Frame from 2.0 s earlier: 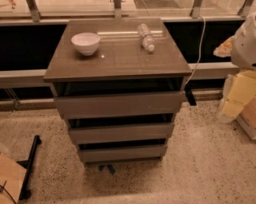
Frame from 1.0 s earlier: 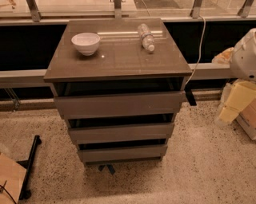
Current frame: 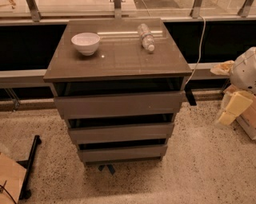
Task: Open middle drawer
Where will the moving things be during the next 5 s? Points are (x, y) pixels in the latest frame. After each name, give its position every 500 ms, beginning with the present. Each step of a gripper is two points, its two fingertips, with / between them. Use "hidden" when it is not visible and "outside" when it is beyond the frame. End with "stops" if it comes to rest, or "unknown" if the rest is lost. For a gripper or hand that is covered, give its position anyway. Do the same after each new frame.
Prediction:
robot gripper: (211, 71)/(216, 125) (201, 79)/(205, 130) (191, 88)/(194, 135) (184, 95)/(186, 139) (183, 100)/(182, 143) (181, 104)/(177, 145) (177, 109)/(170, 147) (173, 113)/(164, 149) (171, 113)/(160, 148) (165, 114)/(155, 145) (163, 117)/(152, 145)

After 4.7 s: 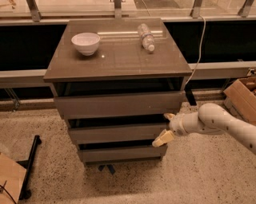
robot gripper: (164, 115)/(154, 145) (162, 118)/(151, 145) (159, 119)/(148, 143) (157, 119)/(145, 142) (156, 119)/(144, 139) (155, 121)/(148, 132) (153, 122)/(149, 130) (151, 123)/(149, 129) (150, 126)/(148, 131) stops

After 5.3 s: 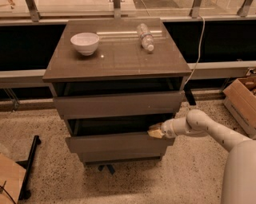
gray wooden drawer: (121, 135) (121, 135) (121, 135) (121, 136) (121, 137) (121, 140) (122, 141) stops
robot gripper: (149, 128)/(148, 132) (151, 126)/(145, 137) (153, 125)/(143, 141) (154, 126)/(142, 144) (152, 132)/(146, 143) (153, 138)/(149, 147) (154, 141)/(152, 149) (154, 144)/(152, 152) (153, 147)/(152, 154) (154, 145)/(149, 156) (155, 144)/(146, 157)

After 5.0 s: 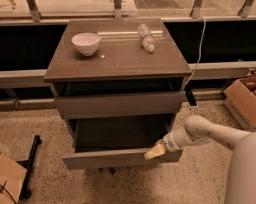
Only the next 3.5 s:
gray wooden drawer: (122, 143) (122, 144) (122, 146) (123, 147) (123, 147) (123, 149) (123, 152) (123, 154)
robot gripper: (155, 144)/(146, 157) (162, 141)/(148, 161) (166, 145)/(150, 165) (166, 145)/(150, 165) (167, 146)/(151, 165) (169, 148)/(153, 166) (171, 151)/(157, 168) (169, 151)/(155, 169)

